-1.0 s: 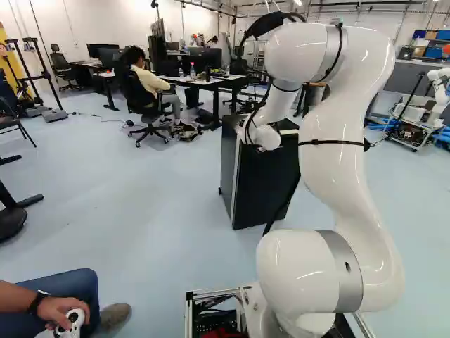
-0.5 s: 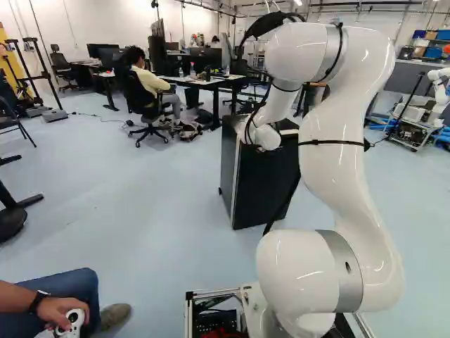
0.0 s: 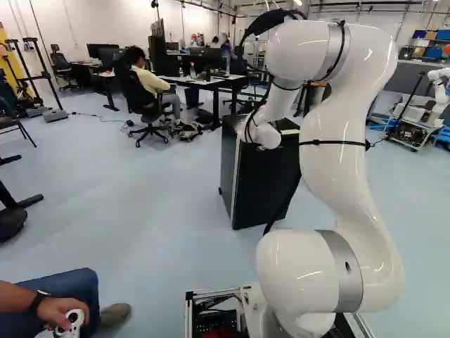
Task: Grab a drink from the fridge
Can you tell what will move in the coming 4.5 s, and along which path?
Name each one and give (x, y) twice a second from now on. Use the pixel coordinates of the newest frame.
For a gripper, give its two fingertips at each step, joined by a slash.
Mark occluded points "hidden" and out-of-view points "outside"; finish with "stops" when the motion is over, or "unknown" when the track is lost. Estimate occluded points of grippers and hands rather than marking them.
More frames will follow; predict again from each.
robot's right gripper: (250, 119)/(259, 119) (251, 113)/(260, 113) (251, 111)/(260, 111) (250, 112)/(259, 112) (248, 114)/(257, 114) (245, 120)/(255, 120) (243, 131)/(253, 131) (241, 142)/(252, 142) (241, 150)/(252, 149) (241, 152)/(252, 152)

